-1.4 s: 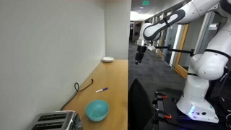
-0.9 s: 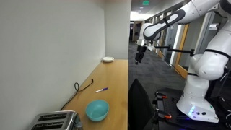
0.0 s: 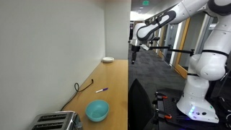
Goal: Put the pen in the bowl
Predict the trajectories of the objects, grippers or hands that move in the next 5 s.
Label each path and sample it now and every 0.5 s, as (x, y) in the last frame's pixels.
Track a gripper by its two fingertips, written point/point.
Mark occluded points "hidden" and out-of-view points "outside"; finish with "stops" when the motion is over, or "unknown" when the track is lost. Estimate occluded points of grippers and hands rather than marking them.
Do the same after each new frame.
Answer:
gripper: (132, 61)/(133, 64) (120, 64)/(119, 67) (116, 68)/(117, 71) (112, 74)/(114, 77) (112, 73)/(114, 77) (112, 73)/(114, 77) (109, 76)/(113, 80) (103, 83)/(108, 86) (101, 86)/(106, 90) (100, 88)/(105, 91) (102, 90)/(103, 91)

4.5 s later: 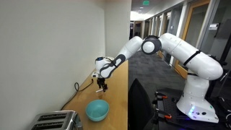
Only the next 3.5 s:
white pen with purple cap: (102, 90) (102, 91) (102, 90) (102, 87) (104, 88) (104, 97) (103, 101) (102, 108)
gripper: (100, 88)/(105, 92) (102, 90)/(103, 91) (102, 91)/(103, 91) (102, 87)/(103, 88) (104, 88)/(104, 88) (104, 97)/(105, 97) (102, 101)/(103, 102) (100, 102)/(102, 103)

